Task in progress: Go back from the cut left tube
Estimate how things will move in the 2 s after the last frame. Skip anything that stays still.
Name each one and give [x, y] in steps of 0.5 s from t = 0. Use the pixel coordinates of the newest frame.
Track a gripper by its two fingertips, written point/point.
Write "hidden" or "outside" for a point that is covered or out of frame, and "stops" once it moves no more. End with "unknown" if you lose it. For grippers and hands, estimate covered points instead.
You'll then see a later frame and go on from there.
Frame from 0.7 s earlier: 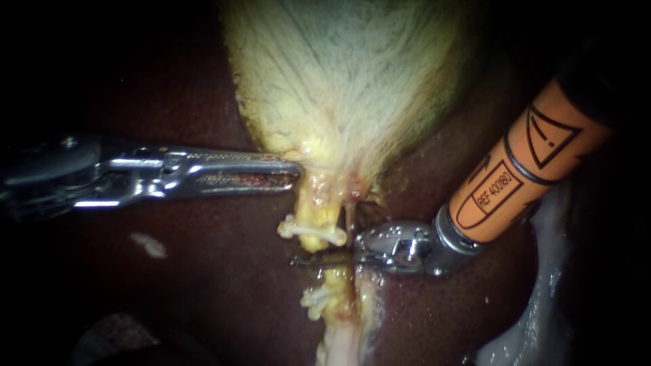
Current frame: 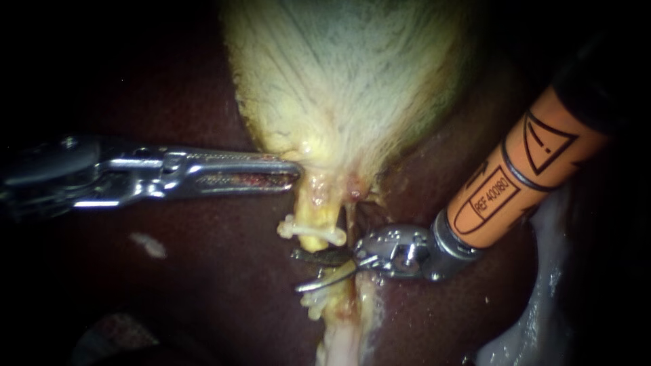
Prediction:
left gripper: [303, 168]/[298, 186] [301, 168]/[296, 186] [310, 174]/[305, 191] [319, 179]/[314, 196] [329, 185]/[323, 200]
right gripper: [291, 254]/[296, 290] [297, 276]/[306, 319] [334, 251]/[343, 298] [372, 226]/[381, 277] [409, 201]/[418, 256]

